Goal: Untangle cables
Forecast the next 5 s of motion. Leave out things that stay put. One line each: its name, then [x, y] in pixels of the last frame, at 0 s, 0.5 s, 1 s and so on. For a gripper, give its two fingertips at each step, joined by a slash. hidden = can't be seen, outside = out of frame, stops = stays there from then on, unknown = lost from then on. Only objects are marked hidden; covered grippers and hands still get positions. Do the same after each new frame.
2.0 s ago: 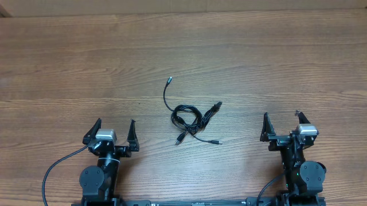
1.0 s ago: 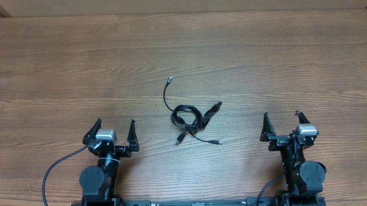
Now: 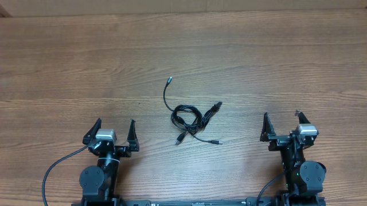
robot's left gripper: [101, 120]/[132, 121] [101, 120]/[132, 121] [101, 120]/[132, 121] [102, 120]/[132, 121] [105, 126]/[135, 129] [100, 125]/[132, 128] [105, 117]/[136, 119] [109, 108]/[139, 109] [115, 112]/[142, 112] [120, 110]/[146, 109] [142, 104]/[167, 110]

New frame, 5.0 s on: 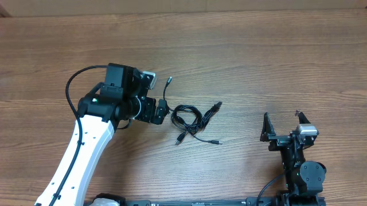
tangled black cable bundle: [192, 117] [192, 117] [192, 117] [192, 117] [192, 117] [192, 118] [191, 120] [191, 122] [192, 117] [191, 104] [191, 99]
robot's left gripper: [142, 104]/[167, 110] [142, 104]/[168, 111] [142, 105]/[168, 111] [142, 104]/[168, 110] [143, 102]/[168, 108] [148, 105]/[173, 111] [165, 111]/[188, 118] [168, 116]/[179, 118] [176, 115]/[176, 115] [180, 83]/[180, 83] [178, 88]/[178, 88]

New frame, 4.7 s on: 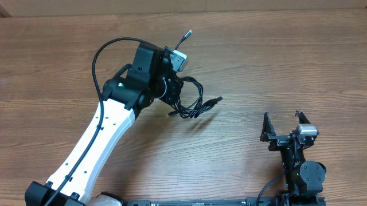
tangled black cable bundle: [191, 98] [191, 99] [190, 100] [208, 93] [218, 91] [223, 90] [230, 97] [232, 101] [233, 102] stops
robot's left gripper: [178, 84]/[178, 84] [178, 89]/[178, 90] [179, 86]/[179, 86] [198, 80]/[198, 80] [204, 79]/[204, 79] [209, 73]/[209, 73] [222, 83]/[222, 83] [222, 87]/[222, 87] stops
robot's right gripper: [267, 115]/[298, 113] [267, 115]/[298, 113] [259, 116]/[280, 115] [256, 118]/[268, 113] [249, 115]/[257, 110] [254, 112]/[251, 116] stops

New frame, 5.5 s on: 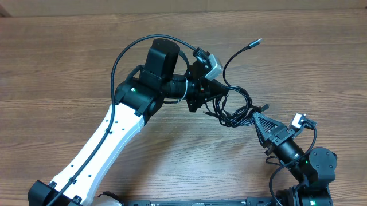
tangled black cable bundle: [236, 104] [239, 114] [242, 125] [244, 132] [241, 129] [241, 126] [240, 126] [240, 127] [241, 126] [239, 119] [238, 113]
robot's left gripper: [227, 91]/[227, 92] [219, 84]/[219, 84] [191, 83]/[198, 83] [184, 80]/[211, 86] [208, 97]/[226, 110] [227, 114]/[236, 130] [228, 117]/[235, 130] [237, 126]/[242, 136] [240, 131]/[240, 131] [222, 109]/[222, 109] [225, 104]/[225, 105]

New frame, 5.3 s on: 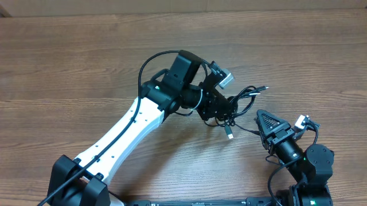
tangled black cable bundle: [237, 109] [238, 111] [240, 112] [240, 115] [239, 118] [239, 118] [237, 113] [235, 112] [233, 112] stops
robot's left gripper: [233, 108]/[233, 109] [234, 111]/[234, 111] [235, 113]/[235, 113] [240, 121]/[240, 122] [237, 122]/[237, 122] [225, 119]/[225, 119] [206, 109]/[206, 109] [174, 100]/[174, 100] [159, 99]/[188, 101] [178, 95]/[205, 102] [186, 105]/[211, 104]
robot's right gripper: [258, 112]/[258, 119] [255, 110]/[259, 112] [251, 114]/[255, 112] [252, 114]/[255, 112] [252, 114]/[252, 114] [246, 118]/[246, 118] [245, 119]/[245, 119] [253, 113]/[253, 113] stops

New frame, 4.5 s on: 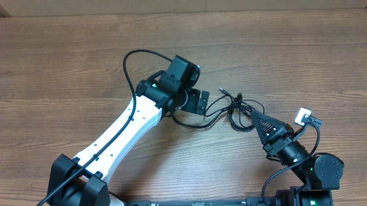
tangled black cable bundle: [231, 113] [231, 113] [231, 113] [231, 113] [231, 113] [231, 113] [231, 114] [231, 114] [231, 114] [221, 119] [208, 122]
robot's left gripper: [178, 95]/[205, 102] [186, 105]/[211, 104] [195, 110]/[221, 106] [192, 112]/[217, 102] [191, 114]/[212, 103] [189, 121]/[206, 106] [196, 125]/[212, 109] [201, 122]/[211, 113] [206, 118]/[206, 118] [190, 119]/[190, 118] [167, 106]/[168, 106]

